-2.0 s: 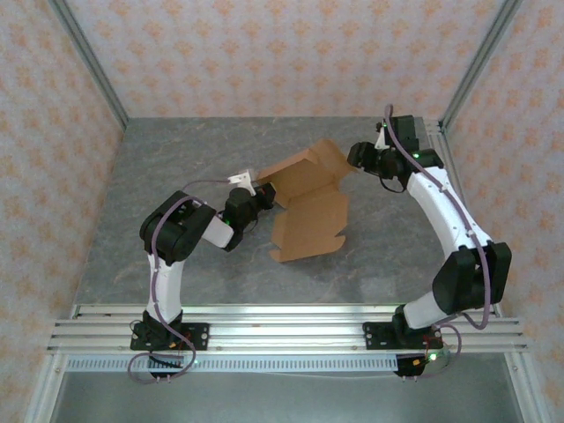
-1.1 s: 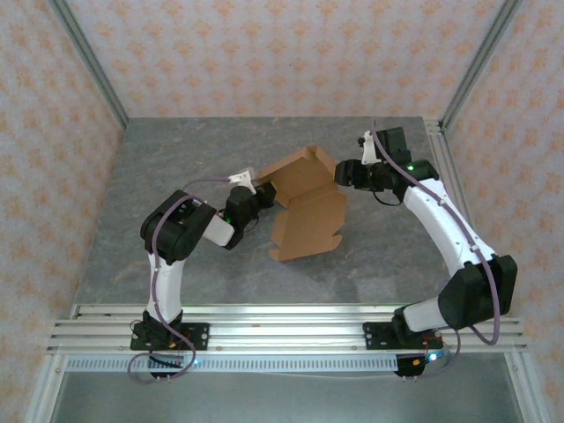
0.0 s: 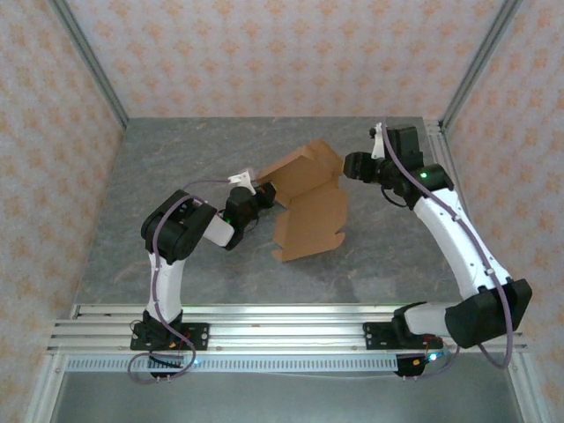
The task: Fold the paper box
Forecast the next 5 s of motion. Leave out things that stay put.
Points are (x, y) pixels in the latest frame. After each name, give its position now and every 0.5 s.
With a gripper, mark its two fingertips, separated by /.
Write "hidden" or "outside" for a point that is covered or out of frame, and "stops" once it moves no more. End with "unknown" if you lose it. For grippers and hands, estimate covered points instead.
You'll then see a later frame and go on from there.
robot's right gripper: (349, 164)/(366, 166) (338, 156)/(350, 156) (322, 174)/(331, 171) (315, 176)/(323, 174) (326, 164)/(339, 160) (347, 151)/(364, 150) (334, 151)/(346, 150) (318, 164)/(327, 162) (312, 168)/(322, 164) (308, 167)/(320, 162) (306, 169)/(316, 164)

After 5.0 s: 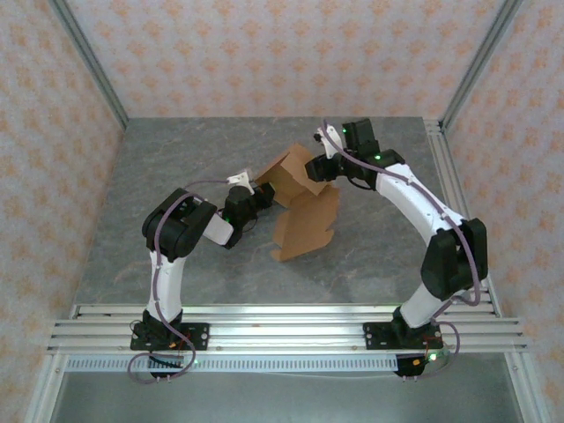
brown cardboard box: (300, 201) (301, 201) (302, 201) (305, 200) (308, 200) (311, 199) (312, 197) (314, 195) stops
robot's right gripper: (306, 169)/(316, 164) (304, 173)/(317, 165) (307, 172)/(318, 164) (311, 164)/(316, 160) (313, 156)/(314, 156) (313, 155)/(314, 155) (310, 157)/(316, 153) (310, 156)/(318, 151) (316, 151)/(317, 151) stops

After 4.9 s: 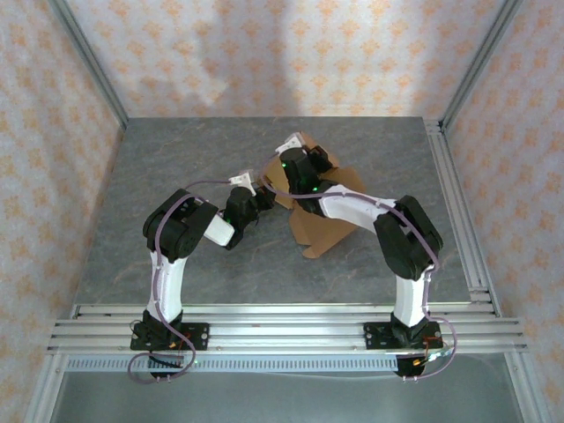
brown cardboard box: (316, 194) (316, 194) (317, 194) (317, 194) (316, 195) (313, 198) (313, 201) (315, 199) (310, 187) (305, 175) (291, 172)
robot's left gripper: (273, 187)/(273, 187) (273, 187)/(274, 187) (273, 187)/(274, 187) (273, 187)/(273, 187) (271, 188)/(272, 187) (271, 188)/(272, 187) (271, 188)/(272, 188) (274, 185)/(275, 185) (273, 185)/(273, 185) (263, 171)/(264, 171) (250, 179)/(250, 179)
robot's right gripper: (319, 150)/(319, 150) (318, 151)/(321, 148) (320, 150)/(320, 150) (321, 150)/(321, 150) (321, 152)/(321, 151) (308, 159)/(324, 149) (314, 156)/(337, 144) (336, 155)/(364, 152) (347, 152)/(374, 154) (358, 158)/(383, 163) (347, 171)/(372, 171)

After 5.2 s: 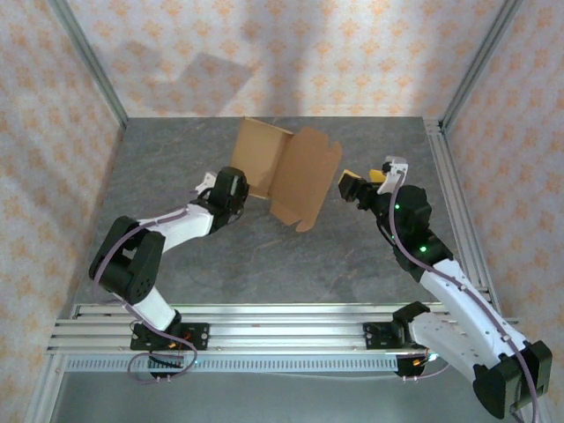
brown cardboard box: (285, 171) (280, 183) (279, 190) (274, 188) (279, 185) (295, 177) (306, 170) (304, 170) (298, 172) (292, 174) (285, 179)
robot's left gripper: (241, 187)/(242, 186) (231, 206)/(231, 205) (238, 228)/(242, 219) (221, 227)/(236, 199) (216, 214)/(237, 193) (263, 218)/(283, 197) (255, 203)/(276, 183) (209, 204)/(233, 185) (204, 213)/(229, 195) (199, 214)/(225, 196) (198, 214)/(223, 197)
robot's right gripper: (346, 172)/(370, 172) (336, 176)/(359, 177) (333, 176)/(355, 179) (328, 180)/(351, 182) (309, 189)/(333, 189) (327, 187)/(352, 191) (351, 189)/(377, 200) (325, 201)/(347, 211) (302, 204)/(316, 212) (307, 208)/(312, 211) (314, 207)/(316, 207)

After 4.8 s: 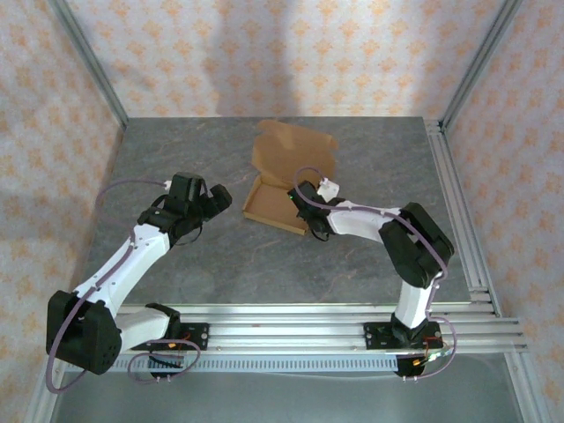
brown cardboard box: (289, 177) (281, 183) (282, 191) (282, 191) (282, 191) (282, 191) (282, 191) (282, 191) (282, 192) (283, 196) (284, 197)
robot's left gripper: (198, 214)/(223, 197) (198, 211)/(224, 195) (200, 195)/(229, 185) (197, 178)/(228, 176) (203, 175)/(233, 175) (205, 177)/(234, 178) (209, 179)/(238, 181) (208, 180)/(237, 182) (207, 179)/(236, 181) (213, 166)/(237, 171) (231, 168)/(242, 171)
robot's right gripper: (313, 208)/(316, 209) (314, 208)/(316, 208) (317, 211)/(326, 209) (319, 192)/(338, 187) (318, 171)/(331, 161) (318, 161)/(325, 154) (312, 160)/(317, 155) (312, 157)/(315, 155) (313, 157)/(313, 157) stops

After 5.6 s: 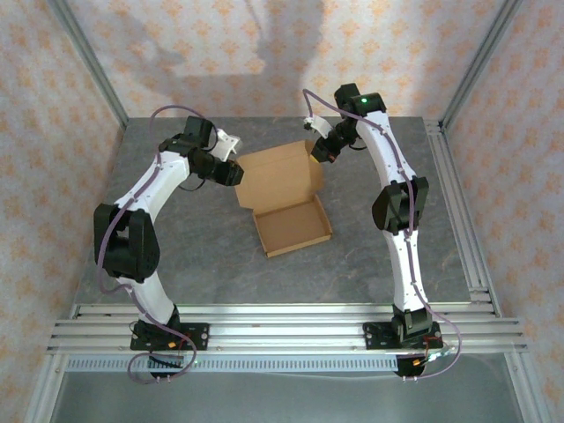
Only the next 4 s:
brown cardboard box: (285, 198) (285, 198) (286, 198) (285, 190) (283, 178) (284, 168) (285, 167) (287, 170) (290, 175)
robot's left gripper: (234, 176)/(241, 178) (236, 177)/(241, 179) (240, 180)/(241, 181) (240, 175)/(241, 175) (241, 161)/(241, 161) (247, 151)/(247, 151) (247, 149)/(247, 149) (253, 152)/(253, 152) (256, 159)/(256, 159)
robot's right gripper: (312, 159)/(312, 159) (313, 159)/(313, 159) (313, 159)/(313, 159) (313, 155)/(313, 155) (312, 146)/(312, 146) (318, 134)/(318, 134) (317, 146)/(317, 146) (319, 150)/(319, 150) (320, 156)/(320, 156)

